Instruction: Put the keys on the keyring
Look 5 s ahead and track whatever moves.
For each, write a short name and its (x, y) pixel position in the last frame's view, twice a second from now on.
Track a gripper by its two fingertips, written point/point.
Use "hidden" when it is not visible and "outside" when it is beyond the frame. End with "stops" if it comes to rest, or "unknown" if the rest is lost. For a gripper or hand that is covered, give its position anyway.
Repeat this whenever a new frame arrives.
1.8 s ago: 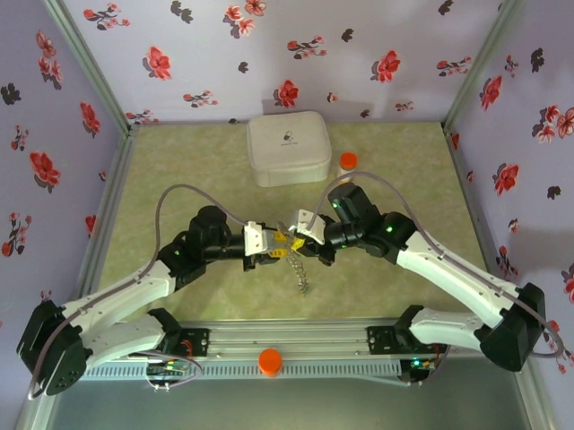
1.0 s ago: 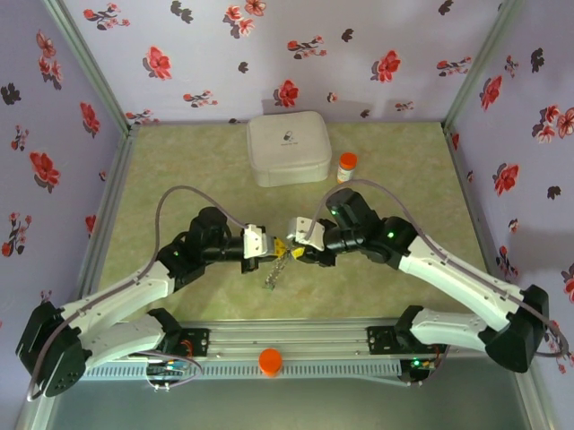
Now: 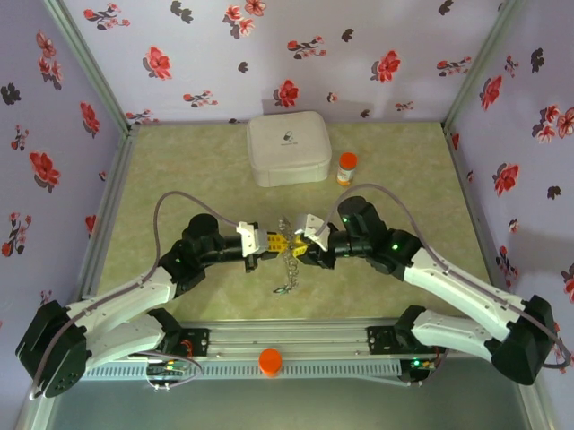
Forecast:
metal keyring plate with keys: (289, 253) (288, 251) (287, 252) (290, 254) (293, 245) (248, 245) (252, 238) (274, 241) stops
robot's left gripper: (288, 244)/(288, 244) (288, 243)/(288, 243) (287, 241)/(287, 241) (286, 244)/(286, 244) (268, 213)/(281, 242) (200, 182)/(233, 195) (182, 182)/(217, 188) (162, 194)/(195, 192) (152, 203)/(184, 200) (149, 212)/(179, 207) (150, 204)/(182, 199)
robot's right gripper: (293, 252)/(294, 245) (293, 257)/(295, 247) (290, 244)/(290, 244) (295, 242)/(295, 242) (295, 234)/(295, 234) (252, 228)/(252, 228) (257, 228)/(257, 228) (298, 246)/(298, 245) (333, 221)/(345, 210) (378, 206)/(395, 204) (391, 195)/(409, 197)

